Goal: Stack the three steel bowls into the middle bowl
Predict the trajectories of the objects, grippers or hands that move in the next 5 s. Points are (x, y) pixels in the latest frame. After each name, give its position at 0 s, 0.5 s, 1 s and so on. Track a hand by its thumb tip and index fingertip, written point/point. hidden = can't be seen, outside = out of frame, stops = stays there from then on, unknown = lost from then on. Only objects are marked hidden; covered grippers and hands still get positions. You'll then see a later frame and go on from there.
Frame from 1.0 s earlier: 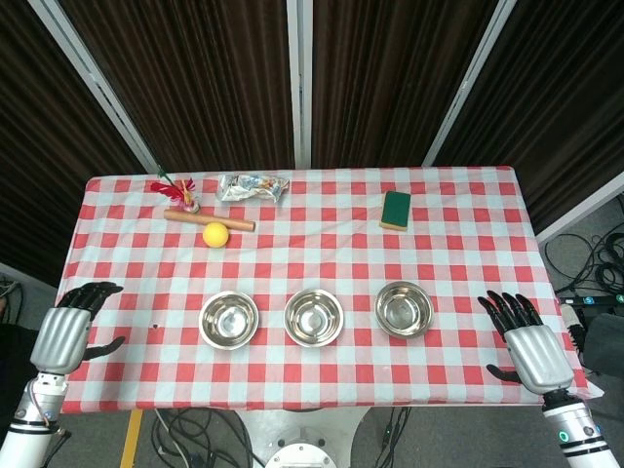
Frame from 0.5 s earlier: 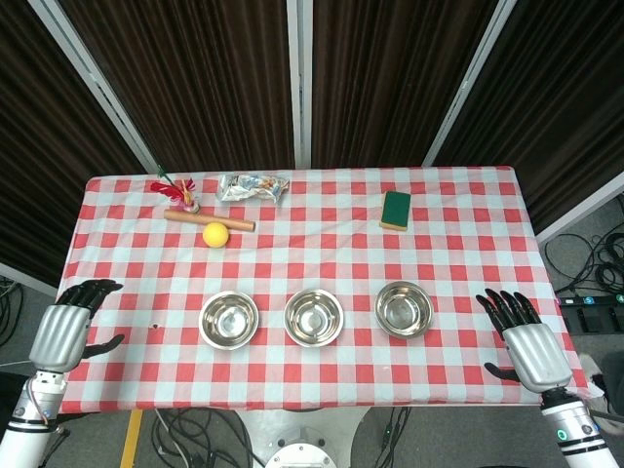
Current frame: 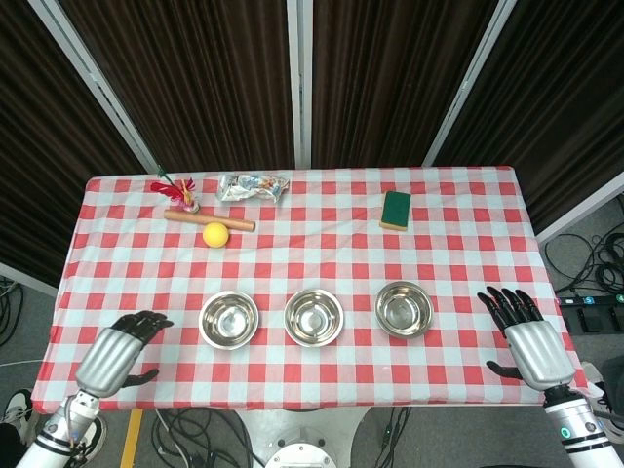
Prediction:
steel bowl: (229, 320) (229, 320) (229, 320) (229, 321) (231, 324) (243, 323) (257, 309) (284, 308) (294, 313) (303, 314) (310, 316)
left robot hand: (158, 371)/(174, 323) (205, 376)/(225, 339) (214, 363)/(234, 333) (225, 354)/(241, 333) (235, 352)/(248, 335) (240, 349)/(253, 331) (254, 335)/(266, 316) (281, 336)/(292, 316) (291, 343)/(303, 322) (293, 347)/(309, 321) (277, 339)/(295, 308)
right robot hand: (487, 363)/(478, 293) (490, 356)/(484, 285) (495, 353)/(491, 282) (498, 351)/(496, 281) (501, 351)/(500, 280) (503, 350)/(504, 280) (501, 346)/(506, 274) (503, 340)/(516, 265) (497, 327)/(519, 252) (503, 329)/(527, 253) (502, 331)/(525, 255)

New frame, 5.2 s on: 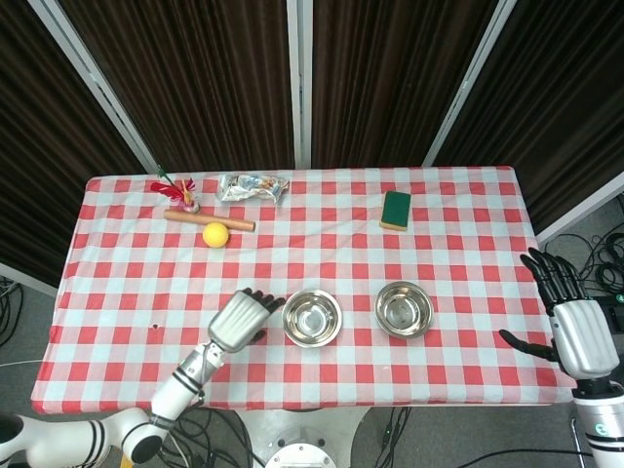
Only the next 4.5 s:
steel bowl: (404, 309) (404, 309) (404, 309) (404, 309) (403, 308) (404, 308) (378, 302) (339, 306) (310, 318) (310, 318)
left robot hand: (265, 332)/(285, 300) (172, 309)/(179, 273) (147, 320)/(150, 273) (146, 321)/(149, 275) (144, 324)/(147, 278) (145, 324)/(148, 277) (144, 318)/(144, 270) (133, 316)/(129, 263) (123, 318)/(115, 257) (130, 321)/(125, 259)
right robot hand: (499, 331)/(521, 255) (477, 353)/(458, 293) (436, 347)/(417, 304) (419, 345)/(400, 308) (409, 340)/(393, 311) (406, 338)/(390, 312) (380, 334)/(365, 310) (354, 338)/(332, 310) (352, 344)/(319, 306) (389, 324)/(356, 276)

